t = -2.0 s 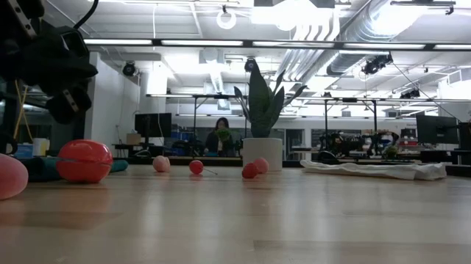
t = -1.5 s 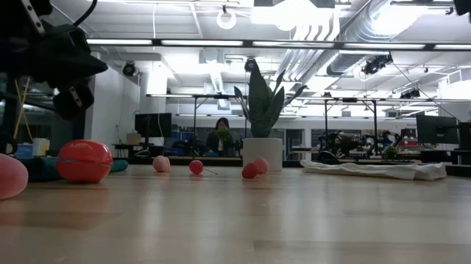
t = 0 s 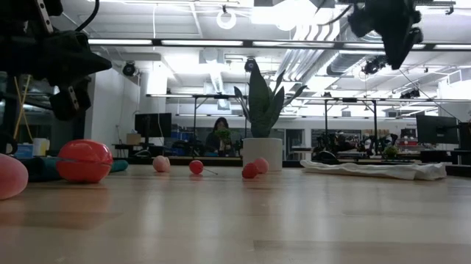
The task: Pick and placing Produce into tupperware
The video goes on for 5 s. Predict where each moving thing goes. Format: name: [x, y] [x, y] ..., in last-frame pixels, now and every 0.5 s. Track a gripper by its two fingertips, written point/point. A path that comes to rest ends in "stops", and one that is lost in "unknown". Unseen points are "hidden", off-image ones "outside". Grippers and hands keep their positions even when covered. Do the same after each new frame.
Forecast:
robot's left gripper: [111, 66]/[111, 66] [112, 67]/[112, 67] [112, 67]/[112, 67] [112, 67]/[112, 67] [115, 69]/[115, 69] [120, 78]/[120, 78] stops
robot's right gripper: [393, 65]/[396, 69] [362, 85]/[365, 88] [343, 100]/[345, 103] [336, 108]/[340, 111] [325, 107]/[329, 110] [311, 104]/[316, 108] [302, 119]/[307, 123] [287, 117]/[293, 122] [283, 124]/[288, 128] stops

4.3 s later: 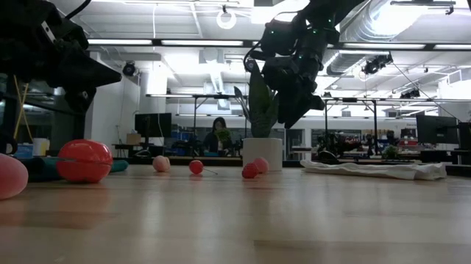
robot's right gripper: [282, 123]/[287, 128] [283, 125]/[289, 128] [271, 118]/[277, 121] [263, 109]/[272, 111] [270, 113]/[280, 115] [268, 106]/[279, 108] [268, 108]/[279, 111] [265, 123]/[276, 124] [252, 128]/[275, 133] [250, 132]/[273, 138] [253, 141]/[275, 147]

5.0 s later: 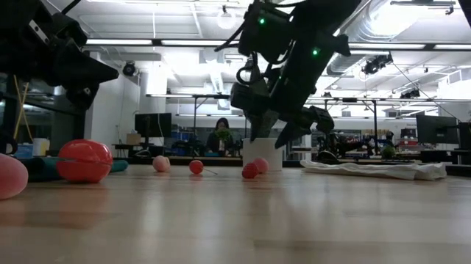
robot's right gripper: [253, 141]/[275, 147] [249, 158]/[271, 164] [248, 160]/[270, 166] [248, 162]/[269, 167] [249, 164]/[267, 169] [249, 165]/[267, 169] [249, 165]/[267, 170] [249, 165]/[267, 170] [251, 165]/[265, 169] stops

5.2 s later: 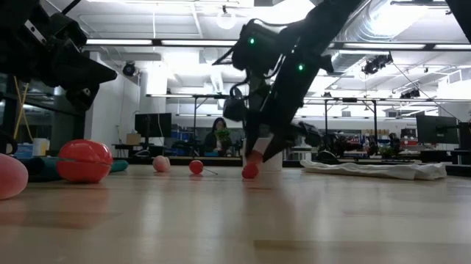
small pink peach: [255, 158] [253, 145] [252, 123] [257, 89] [263, 56] [270, 36] [279, 9] hidden hidden hidden hidden
robot's right gripper: [249, 156]/[262, 160] [248, 144]/[260, 148] [246, 124]/[258, 130] [250, 87]/[261, 95] [258, 50]/[268, 61] [265, 32]/[274, 45] outside/[286, 14] outside outside outside outside

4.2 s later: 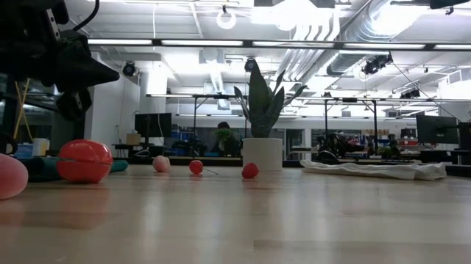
robot's left gripper: [119, 77]/[119, 77] [119, 77]/[119, 77] [119, 77]/[119, 77] [119, 77]/[119, 77] [116, 76]/[116, 76] [113, 76]/[113, 76] [112, 75]/[112, 75] [108, 75]/[108, 75] stops

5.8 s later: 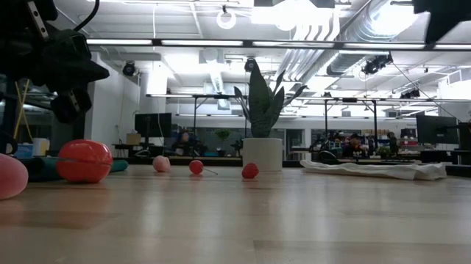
robot's right gripper: [417, 16]/[429, 42] [382, 10]/[390, 37] [362, 16]/[368, 41] [344, 32]/[349, 52] [330, 46]/[335, 62] [315, 54]/[320, 69] [304, 77]/[309, 90] [293, 99]/[299, 109] [283, 106]/[289, 116] [273, 120]/[279, 127] [265, 128]/[271, 134]

